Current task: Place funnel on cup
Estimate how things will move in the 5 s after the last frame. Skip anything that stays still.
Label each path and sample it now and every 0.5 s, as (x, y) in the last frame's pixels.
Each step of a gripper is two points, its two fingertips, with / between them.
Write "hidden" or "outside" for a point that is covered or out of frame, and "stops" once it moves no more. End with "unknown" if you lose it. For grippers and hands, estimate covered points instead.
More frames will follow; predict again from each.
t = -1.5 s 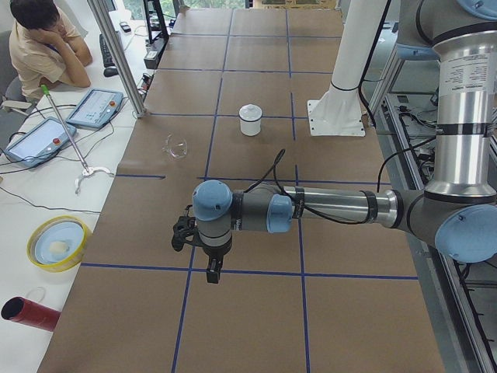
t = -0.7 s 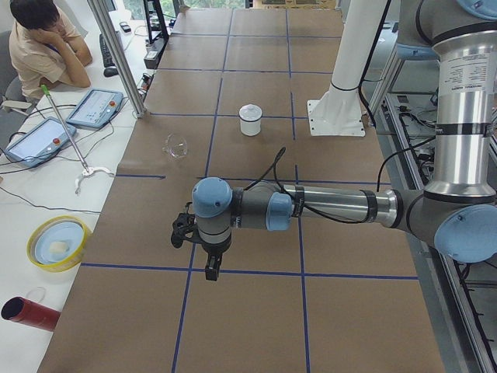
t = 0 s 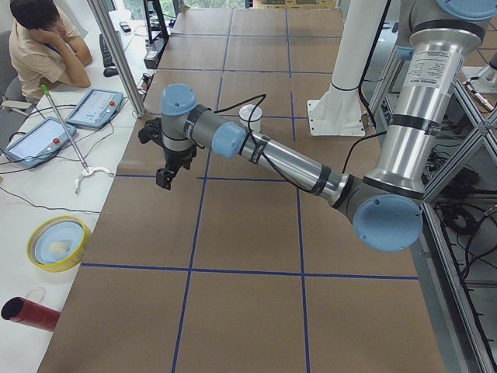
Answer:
robot's left gripper: (170, 190)/(188, 172) (177, 141)/(189, 123) (207, 106)/(212, 88) (232, 99)/(233, 84) (244, 105)/(243, 92) (249, 111)/(248, 99) (250, 113)/(250, 101) (250, 112)/(250, 100) (250, 115)/(249, 103) stops

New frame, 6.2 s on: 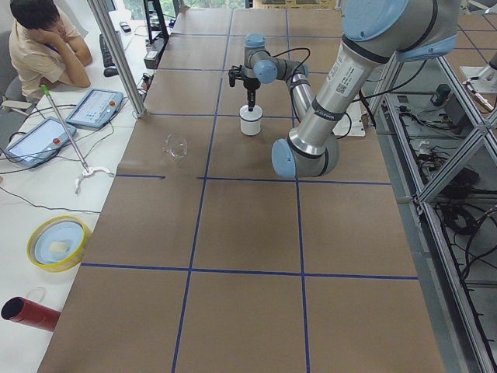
white round lid: (251, 112) (249, 115) (247, 119) (243, 138) (242, 146) (242, 151) stops
robot's left gripper: (251, 112)/(251, 107) (251, 104)/(251, 99) (247, 117)/(247, 112) (243, 139)/(244, 134) (240, 150)/(241, 145) (241, 152)/(242, 147) (243, 153)/(244, 148) (243, 148)/(245, 136) (230, 127)/(223, 111) (210, 125)/(197, 110) (195, 147)/(181, 134)

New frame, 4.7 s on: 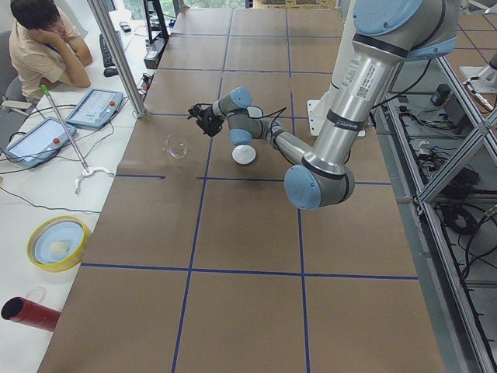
clear funnel: (176, 146) (176, 146) (176, 146) (176, 146) (176, 146) (176, 142) (176, 125) (181, 108) (204, 92) (222, 86) (234, 93)
robot's left gripper: (203, 135)/(189, 121) (190, 149)/(175, 136) (178, 143)/(165, 131) (174, 143)/(163, 132) (173, 144)/(163, 135) (170, 141)/(165, 136) (165, 125)/(164, 125) (175, 95)/(174, 94) (196, 76)/(196, 75) (222, 74)/(222, 73) (240, 81)/(240, 81)

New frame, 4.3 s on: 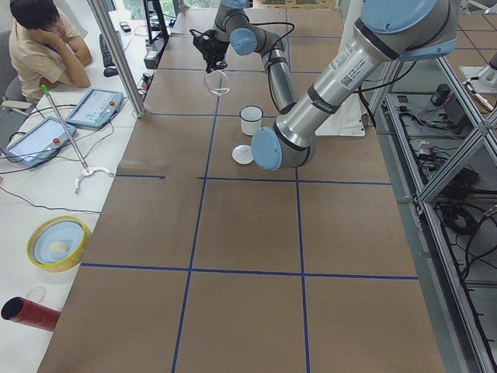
clear funnel: (217, 83) (229, 90) (241, 96) (247, 102) (250, 107) (252, 111) stops
robot's left gripper: (209, 74)/(209, 73) (235, 77)/(234, 76) (243, 86)/(242, 86) (239, 96)/(239, 96) (245, 102)/(245, 102) (251, 105)/(251, 104) (251, 104)/(251, 104) (250, 108)/(250, 108) (249, 107)/(247, 104) (246, 105)/(242, 95) (229, 118)/(231, 105)

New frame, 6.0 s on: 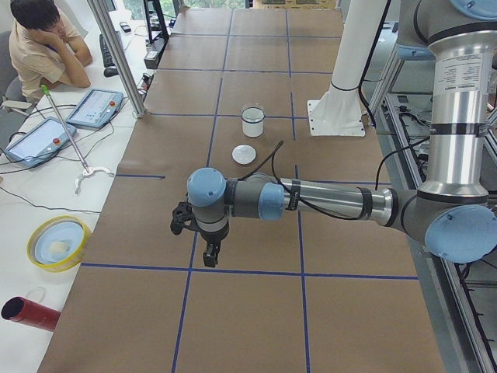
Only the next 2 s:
robot's left gripper: (214, 261)/(222, 234) (226, 277)/(231, 249) stops

